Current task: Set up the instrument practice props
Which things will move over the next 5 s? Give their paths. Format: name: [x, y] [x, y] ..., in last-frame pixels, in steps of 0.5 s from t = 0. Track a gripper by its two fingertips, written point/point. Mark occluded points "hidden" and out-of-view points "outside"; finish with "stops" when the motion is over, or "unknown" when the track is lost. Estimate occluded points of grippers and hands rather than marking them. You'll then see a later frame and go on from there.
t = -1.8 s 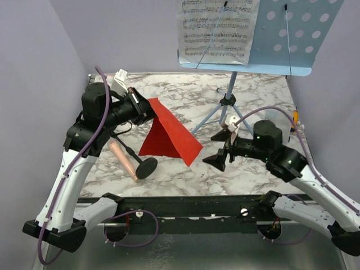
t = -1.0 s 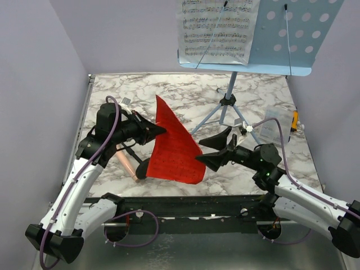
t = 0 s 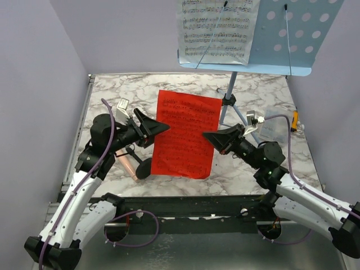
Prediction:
red sheet of music: [186, 134] [190, 142] [193, 140] [195, 115] [202, 89] [207, 74] [209, 57] [212, 38] [224, 29] [243, 22] [257, 21]
robot's left gripper: [164, 134]/[169, 126] [164, 118]/[168, 117] [168, 118]/[168, 120] [170, 99]/[170, 99] [177, 65]/[177, 65] [177, 50]/[177, 50] [177, 40]/[177, 40] [175, 15]/[175, 15] [188, 1]/[188, 1] outside outside
robot's right gripper: [203, 131]/[203, 131] [209, 142]/[209, 142] [212, 141]/[212, 141] [221, 113]/[228, 106] [273, 62]/[303, 60] [273, 33]/[305, 32] [286, 29]/[312, 29] [286, 30]/[295, 30] [290, 32]/[291, 32] [290, 33]/[290, 33] [291, 35]/[291, 35]

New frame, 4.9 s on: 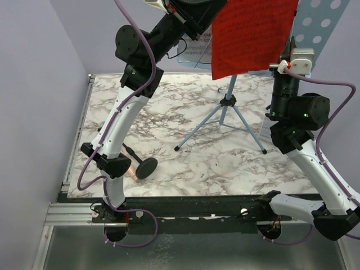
red sheet of music: [254, 20] [268, 25] [282, 29] [284, 33] [286, 34] [288, 31] [286, 28] [280, 28] [275, 27] [266, 26] [272, 29]
wire page holder: [290, 42] [290, 43] [290, 43] [289, 43] [288, 43] [288, 42] [287, 41] [287, 40] [286, 41] [282, 42] [282, 42]
robot's left gripper: outside [246, 3]/[246, 3] [260, 11]/[260, 11] [269, 19]/[269, 19] [271, 20]/[271, 20] [275, 23]/[275, 23] [273, 20]/[273, 20] outside/[269, 15] outside outside outside
robot's right gripper: [291, 35]/[291, 35] [290, 36]/[290, 36] [290, 37]/[290, 37] [288, 37]/[288, 37] [286, 37]/[286, 37] [286, 38]/[286, 38] [283, 38]/[288, 38] [271, 42]/[292, 39] [278, 43]/[308, 40] [269, 38]/[284, 36] [281, 35]/[282, 35]

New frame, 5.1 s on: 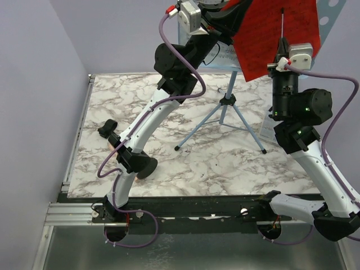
white sheet of music: [218, 25] [219, 25] [219, 25] [219, 25] [219, 25] [219, 25] [222, 25] [225, 25] stops
robot's left gripper: outside [258, 1]/[261, 5] outside/[260, 14] [212, 0]/[236, 12] [202, 54]/[222, 61] [187, 57]/[207, 65] [187, 59]/[208, 66] [181, 62]/[203, 65] [177, 65]/[199, 68] [161, 86]/[183, 89] [148, 140]/[167, 139]
robot's right gripper: [282, 36]/[282, 36] [273, 39]/[284, 37] [272, 42]/[302, 39] [270, 19]/[297, 19] outside outside outside outside outside [263, 61]/[295, 46] [208, 157]/[218, 147]

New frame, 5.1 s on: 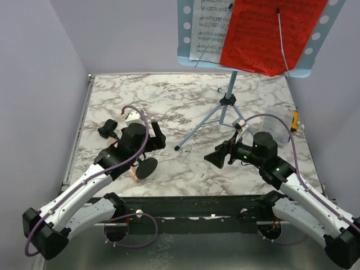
black microphone stand: [129, 151] [129, 151] [129, 151] [131, 140] [135, 116] [160, 131] [180, 145] [178, 150] stops
peach toy microphone: [123, 159] [123, 159] [115, 165] hidden [77, 198] [76, 200] hidden hidden [76, 200] stops
robot's left gripper: [145, 140]/[164, 137] [119, 144]/[133, 129] [126, 156]/[132, 141] [129, 144]/[131, 140] [139, 113]/[143, 112] [161, 132]/[165, 134] [186, 147]/[188, 151] [181, 137]/[190, 150] [173, 143]/[183, 153] [163, 155]/[172, 159] [129, 154]/[144, 142]
robot's right gripper: [205, 156]/[215, 147] [202, 152]/[212, 147] [207, 151]/[218, 146] [211, 152]/[222, 147] [210, 151]/[222, 148] [210, 153]/[222, 149] [211, 153]/[223, 148] [213, 154]/[224, 149] [214, 155]/[225, 150] stops

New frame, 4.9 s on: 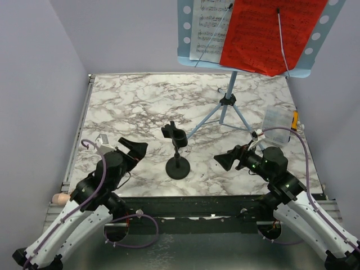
peach toy microphone: [76, 200] [76, 200] [76, 200] [76, 200] hidden [92, 178] [101, 143] [112, 85] [138, 83] [151, 92] [164, 100]
robot's left gripper: [135, 155]/[147, 144] [98, 158]/[112, 143] [78, 190]/[77, 172] [78, 204]/[71, 187] [80, 198]/[74, 185] [83, 187]/[79, 181] [95, 147]/[94, 139] [110, 84]/[117, 83] [140, 80]/[142, 88] [161, 97]/[159, 105] [171, 98]/[169, 105]
robot's right gripper: [215, 156]/[227, 151] [215, 153]/[228, 149] [212, 148]/[225, 142] [215, 154]/[225, 144] [219, 155]/[230, 142] [220, 155]/[231, 142] [218, 151]/[230, 141] [219, 146]/[232, 139] stops

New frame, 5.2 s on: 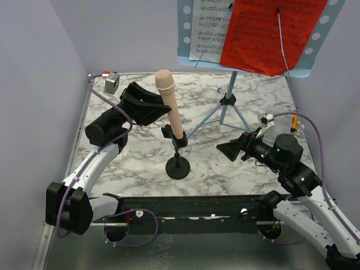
black microphone stand: [177, 152] [177, 153] [178, 153] [177, 152] [177, 152] [177, 151] [185, 157] [191, 159] stops
peach toy microphone: [170, 103] [172, 110] [171, 112] [166, 110] [166, 109] [166, 109] [183, 121] [188, 121] [188, 121] [189, 124] [192, 129]
robot's left gripper: [172, 99]/[170, 106] [174, 107]/[172, 113] [176, 112]/[174, 118] [174, 109]/[171, 124] [156, 108]/[158, 119] [152, 117]/[161, 120] [161, 121]/[167, 130] [185, 132]/[187, 153] [188, 131]/[193, 150] [190, 139]/[191, 144] [190, 139]/[192, 147]
robot's right gripper: [217, 145]/[230, 141] [213, 146]/[225, 141] [203, 140]/[211, 128] [195, 122]/[202, 108] [154, 122]/[172, 107] [154, 106]/[166, 99] [171, 122]/[177, 114] [170, 121]/[174, 112] [170, 122]/[174, 113] [172, 125]/[176, 115] [174, 130]/[178, 121]

